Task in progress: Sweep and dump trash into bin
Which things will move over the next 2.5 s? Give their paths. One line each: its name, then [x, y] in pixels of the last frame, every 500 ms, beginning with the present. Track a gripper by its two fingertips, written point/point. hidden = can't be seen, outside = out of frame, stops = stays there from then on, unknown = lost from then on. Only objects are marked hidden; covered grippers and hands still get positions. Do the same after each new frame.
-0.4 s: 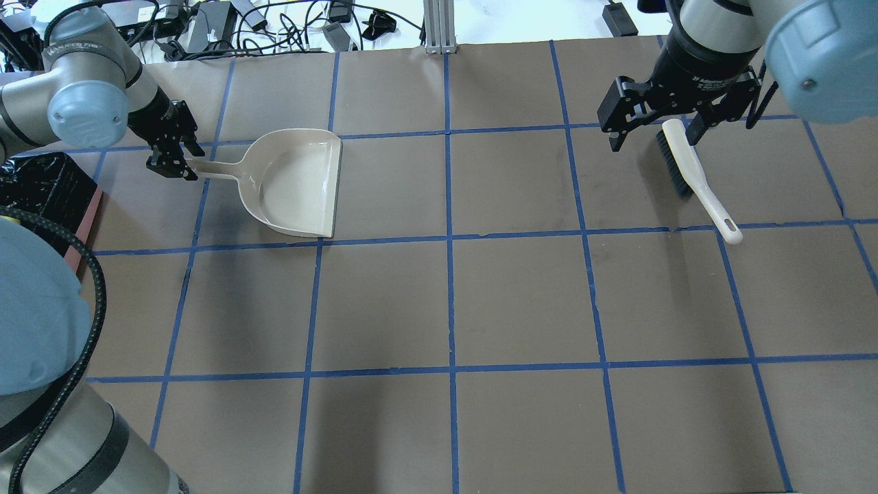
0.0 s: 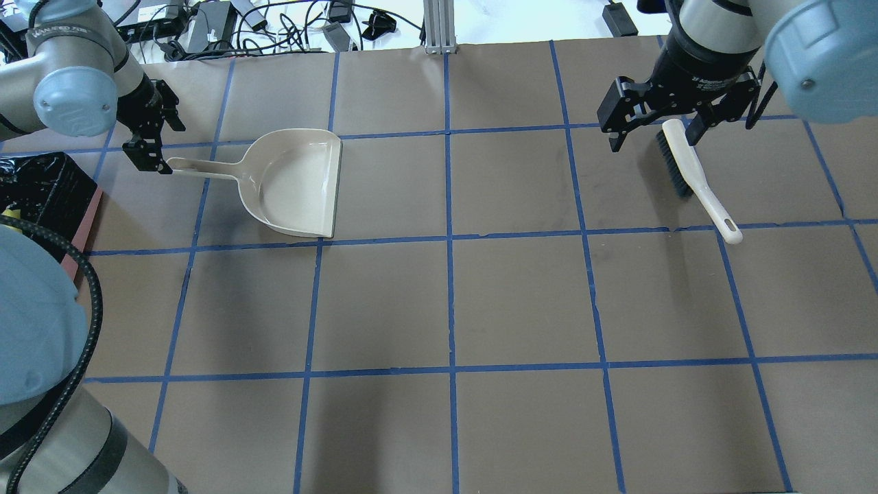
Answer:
robot's left gripper: [168, 172]/[179, 132] [146, 146]/[165, 103] [154, 115]/[194, 77] [173, 85]/[229, 61] [216, 95]/[275, 80] [241, 118]/[301, 113]

